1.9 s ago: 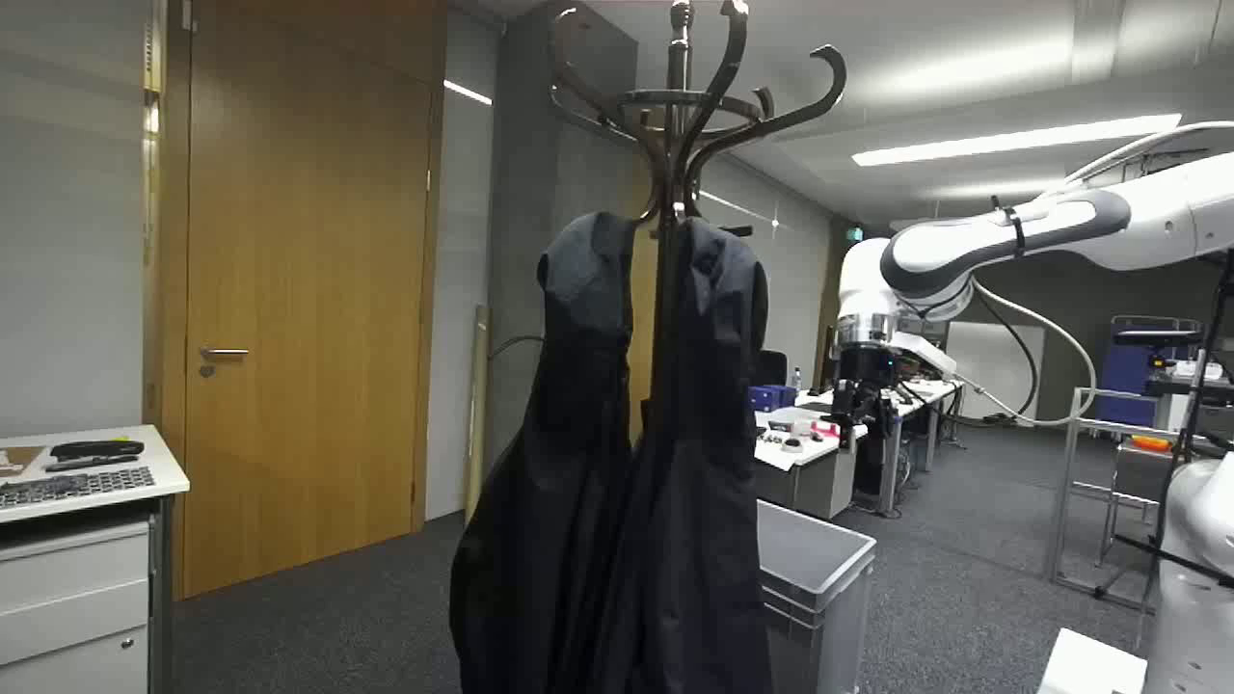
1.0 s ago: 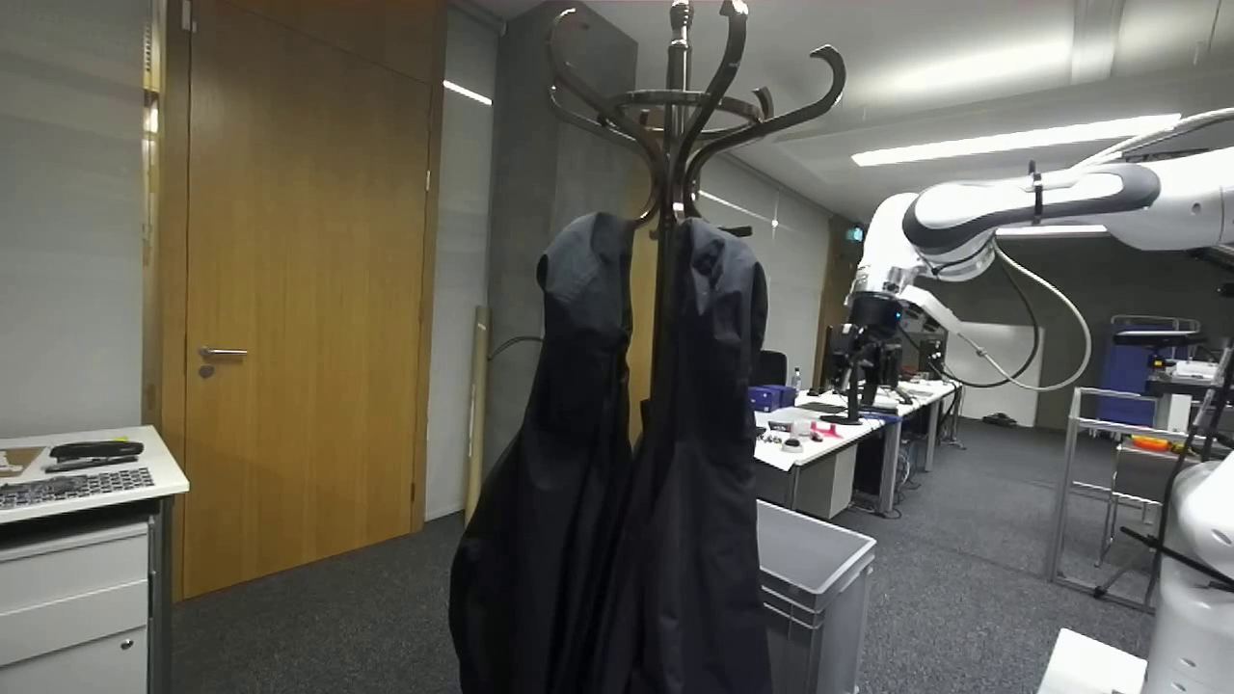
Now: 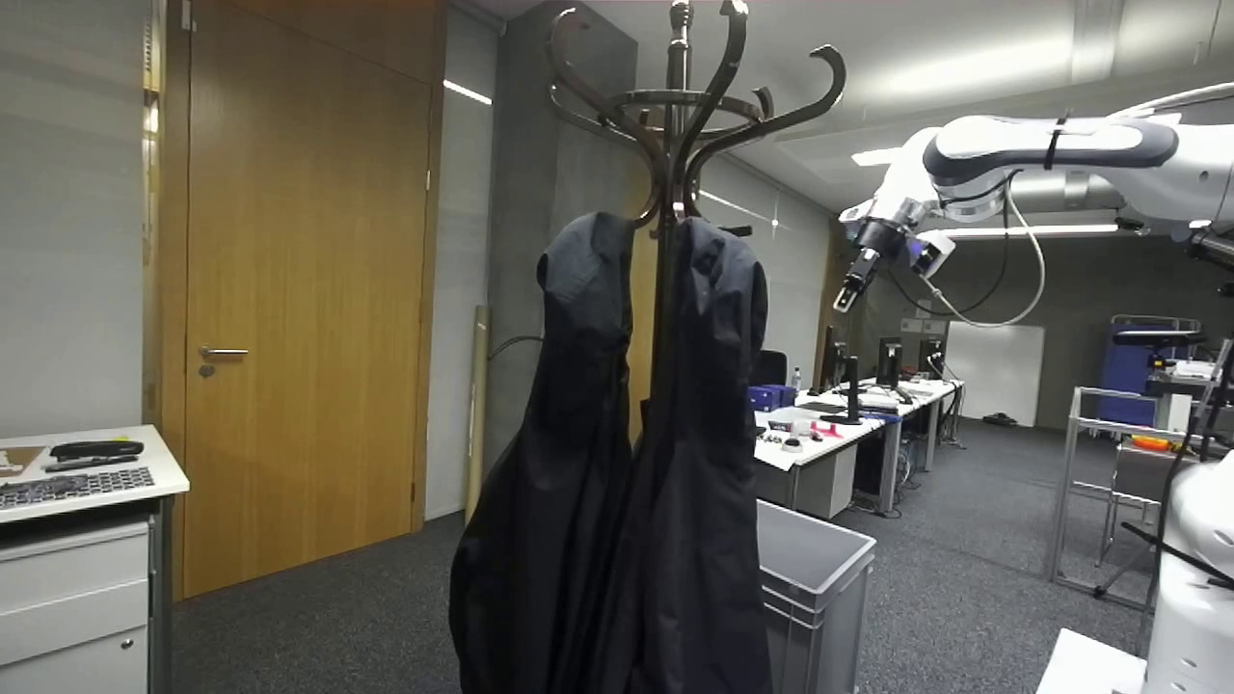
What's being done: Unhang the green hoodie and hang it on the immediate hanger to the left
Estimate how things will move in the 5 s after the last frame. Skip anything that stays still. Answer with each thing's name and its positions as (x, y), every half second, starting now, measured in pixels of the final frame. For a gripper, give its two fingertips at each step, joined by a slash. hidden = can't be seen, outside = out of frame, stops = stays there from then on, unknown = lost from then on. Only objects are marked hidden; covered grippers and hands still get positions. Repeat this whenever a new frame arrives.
gripper: (837, 321)/(840, 311) (834, 315)/(837, 306) (818, 315)/(817, 306) (804, 280)/(800, 275) (783, 258)/(785, 253) (775, 250)/(782, 244) (771, 240)/(779, 234) (765, 235)/(777, 232) (759, 238)/(777, 237) (753, 249)/(774, 251) (745, 255)/(768, 257)

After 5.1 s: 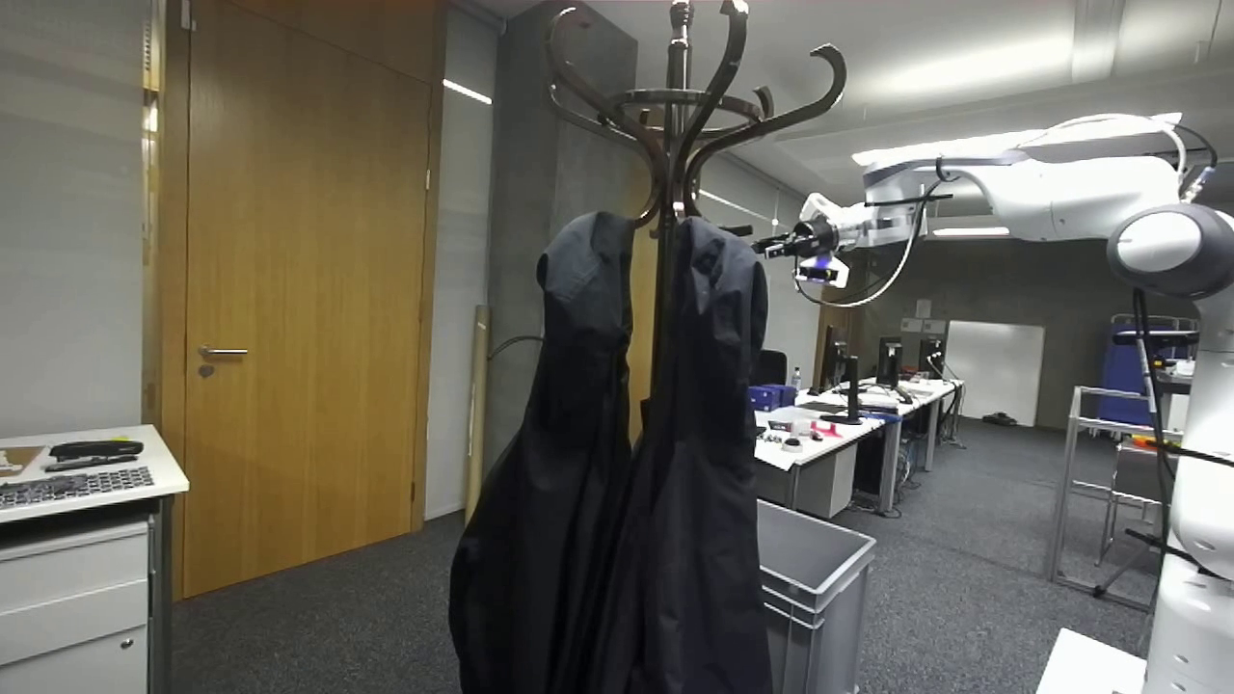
green hoodie: hidden hidden hidden hidden hidden (706, 440) (730, 440) (756, 440) (779, 441) (788, 444) (796, 447)
gripper: (744, 254)/(766, 257) (732, 256)/(753, 260) (718, 255)/(737, 260) (714, 256)/(722, 258) (717, 248)/(718, 249) (724, 231)/(725, 231) (743, 209)/(744, 209) (768, 195)/(768, 195) (785, 202)/(785, 202) (791, 215)/(791, 215) (801, 210)/(801, 210)

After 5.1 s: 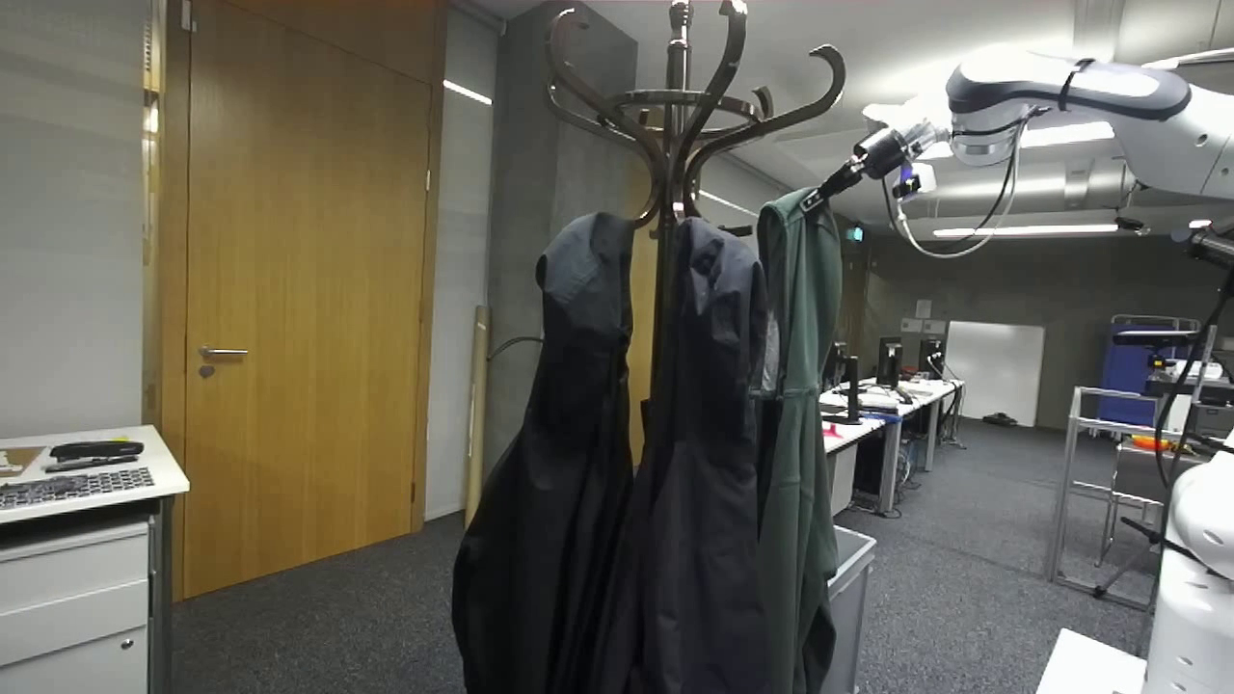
green hoodie: (798, 447) (803, 449) (802, 451) (795, 458) (785, 466) (788, 461) (792, 453) (790, 449) (785, 451) (779, 452) (774, 452)
gripper: (802, 209)/(802, 209) (808, 208)/(809, 208) (805, 218)/(805, 217) (797, 232)/(797, 232) (787, 239)/(787, 239) (793, 229)/(793, 229) (801, 217)/(801, 217) (797, 212)/(797, 212) (790, 217)/(790, 217) (776, 233)/(776, 233) (771, 229)/(771, 229)

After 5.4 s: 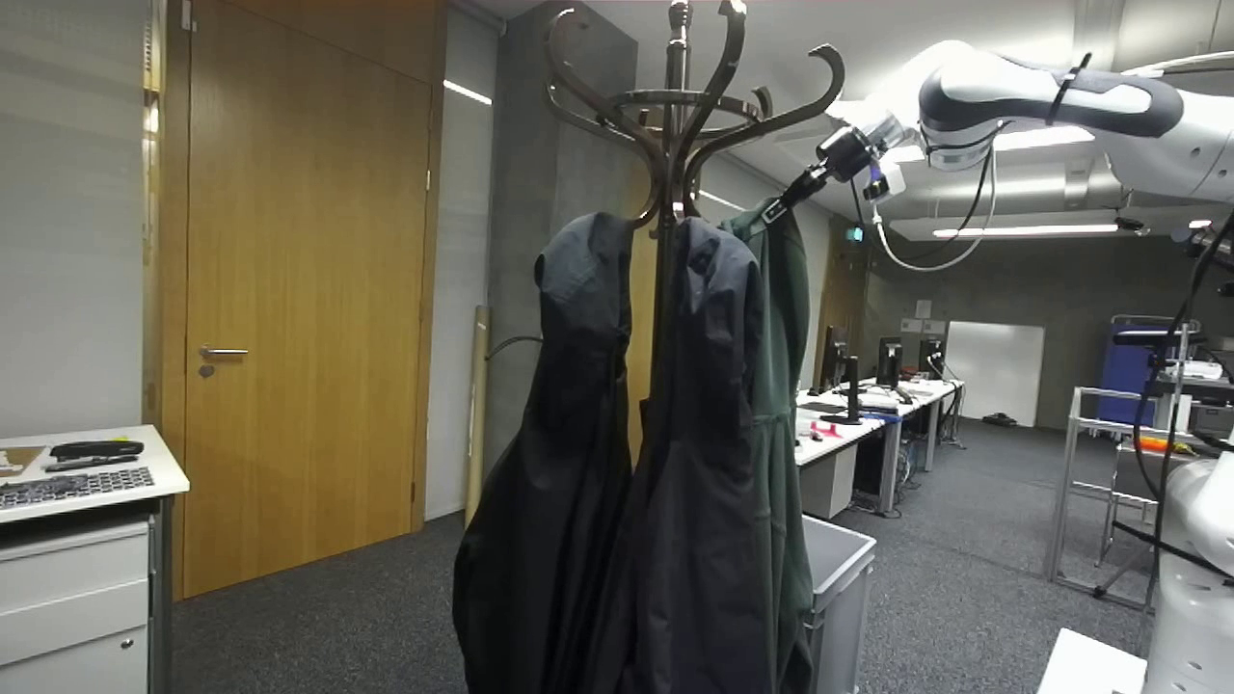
gripper: (765, 219)/(765, 219) (757, 216)/(757, 216) (740, 216)/(740, 215) (733, 218)/(732, 218) (744, 215)/(743, 215) (769, 215)/(769, 214) (769, 220)/(769, 220) (766, 224)/(766, 224) (763, 228)/(763, 228) (761, 233)/(761, 233) (760, 240)/(760, 240)

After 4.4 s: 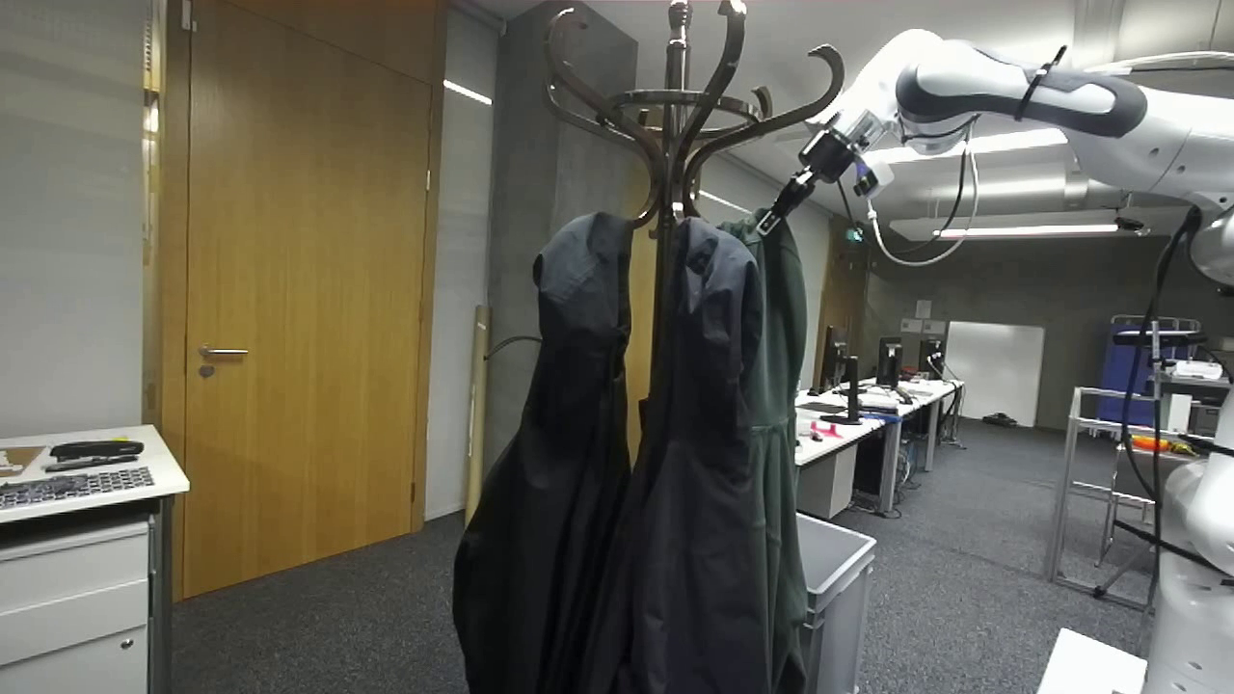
gripper: (761, 232)/(761, 232) (760, 239)/(760, 239) (762, 240)/(760, 238) (769, 228)/(767, 223) (779, 209)/(778, 203) (794, 199)/(791, 196) (812, 195)/(809, 192) (836, 199)/(835, 197) (859, 198)/(859, 194) (887, 198)/(886, 193) (933, 200)/(935, 194)

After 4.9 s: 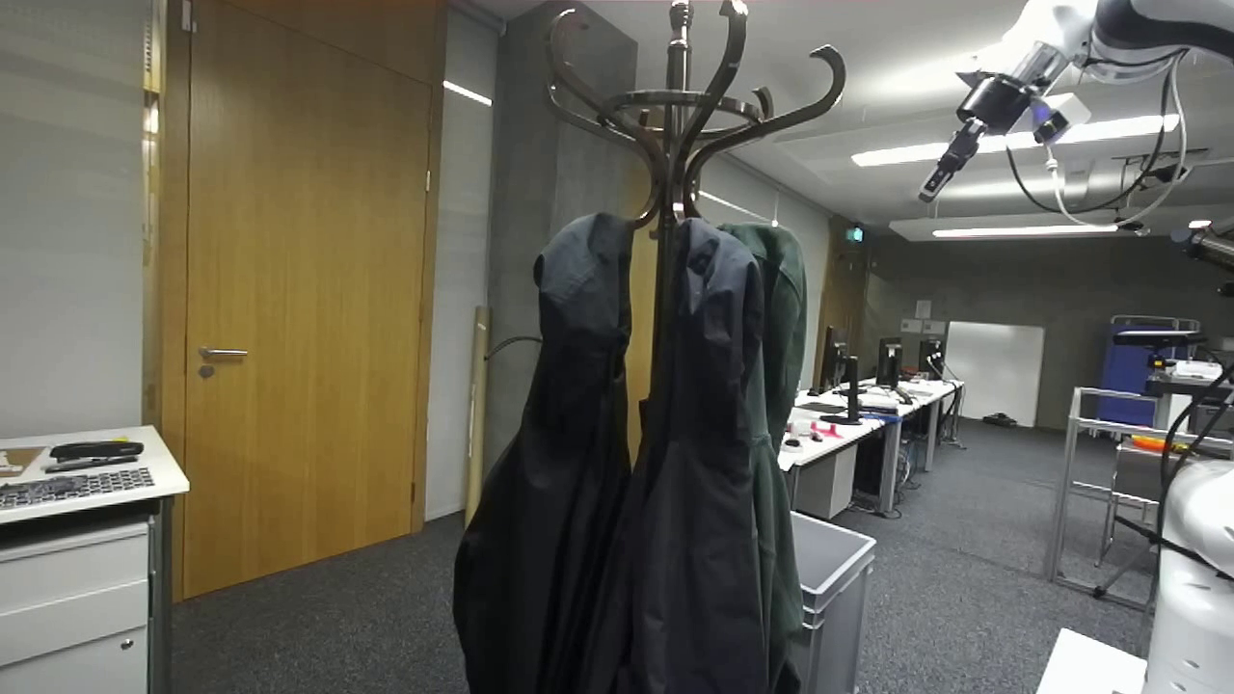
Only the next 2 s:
gripper: (921, 201)/(922, 195) (965, 195)/(969, 189) (980, 202)/(985, 195) stops

